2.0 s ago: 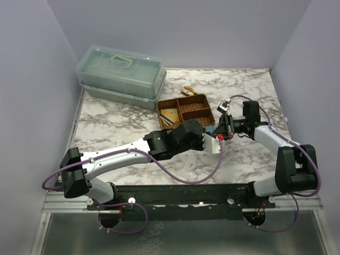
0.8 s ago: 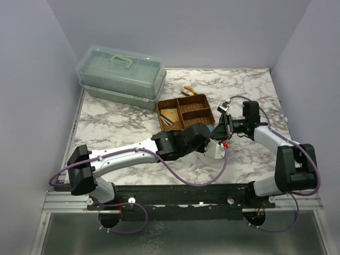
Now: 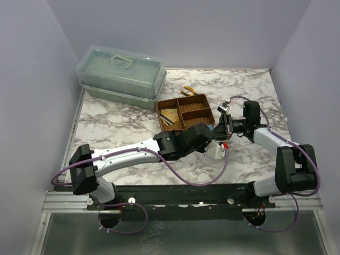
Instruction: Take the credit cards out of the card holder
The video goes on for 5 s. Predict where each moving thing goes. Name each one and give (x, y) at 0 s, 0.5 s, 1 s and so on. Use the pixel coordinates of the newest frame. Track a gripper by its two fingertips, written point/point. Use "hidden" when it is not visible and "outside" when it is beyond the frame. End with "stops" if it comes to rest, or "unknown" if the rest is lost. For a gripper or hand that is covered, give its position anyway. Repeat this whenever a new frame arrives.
left gripper: (207, 132)/(205, 136) (207, 131)/(205, 136) (206, 131)/(205, 135) (206, 131)/(204, 135) (202, 128)/(200, 131) (197, 123)/(194, 126) (197, 123)/(193, 125) (200, 126)/(196, 128) (201, 128)/(197, 129) stops

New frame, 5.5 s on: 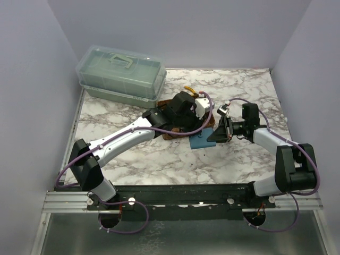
left gripper: (201, 131)/(198, 132) (203, 134)/(200, 135) (204, 136)/(201, 138) (198, 134)/(195, 135) (200, 134)/(196, 135) (201, 134)/(197, 135) (200, 134)/(196, 135) (199, 131)/(194, 132) (200, 132)/(196, 133) (200, 132)/(196, 134) (193, 128)/(193, 135)

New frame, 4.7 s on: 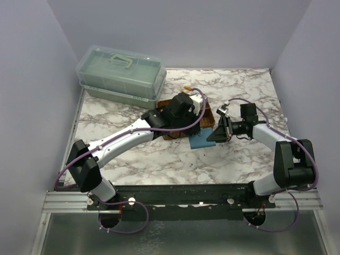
blue card holder: (202, 138) (203, 136) (201, 139) (199, 142) (198, 143) (198, 144) (197, 145) (196, 146) stops
left gripper: (200, 132)/(196, 134) (188, 126)/(191, 136) (179, 141)/(188, 156) (185, 144)/(193, 156) (190, 142)/(196, 152) (193, 141)/(196, 151) (193, 139)/(193, 149) (191, 137)/(189, 145) (191, 137)/(188, 142) (192, 139)/(189, 142) (193, 140)/(190, 144)
right gripper: (206, 139)/(208, 141) (207, 138)/(209, 139) (205, 141)/(207, 142) (203, 144)/(205, 146) (202, 145)/(203, 147) (201, 146)/(203, 148) (200, 147)/(202, 148) (199, 147)/(201, 149) (197, 147)/(199, 149) stops

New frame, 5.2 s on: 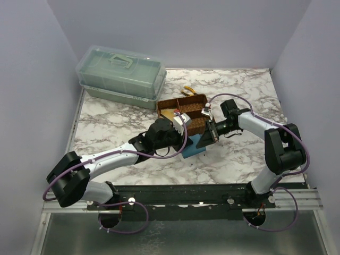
blue card holder: (193, 146) (193, 146) (193, 146) (193, 145) (193, 145) (194, 145) (198, 140) stops
left gripper: (193, 141)/(190, 144) (193, 141)/(190, 144) (193, 140)/(190, 143) (194, 140)/(191, 143) (195, 140)/(191, 143) (195, 140)/(192, 143) (197, 142)/(193, 144) (197, 142)/(193, 145) (200, 138)/(196, 141) (202, 135)/(198, 139) (201, 133)/(196, 137)
right gripper: (195, 147)/(197, 148) (196, 146)/(197, 148) (196, 146)/(198, 148) (197, 146)/(198, 147) (197, 145)/(199, 147) (198, 145)/(200, 146) (202, 141)/(203, 143) stops

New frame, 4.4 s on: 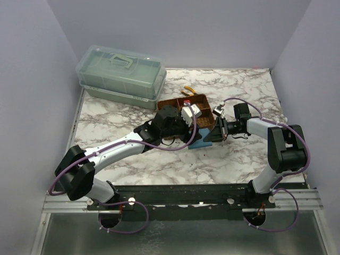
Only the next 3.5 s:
blue card holder: (199, 139) (199, 139) (199, 139) (199, 139) (200, 141) (202, 146) (205, 150) (205, 150)
left gripper: (202, 136)/(198, 140) (201, 133)/(197, 137) (200, 133)/(196, 136) (200, 133)/(197, 136) (188, 133)/(192, 142) (173, 129)/(185, 141) (159, 120)/(174, 131) (145, 103)/(163, 114)
right gripper: (203, 140)/(205, 141) (203, 140)/(205, 142) (203, 140)/(205, 142) (203, 140)/(205, 142) (203, 142)/(205, 144) (207, 143)/(211, 144) (218, 132)/(224, 135) (234, 102)/(242, 113)

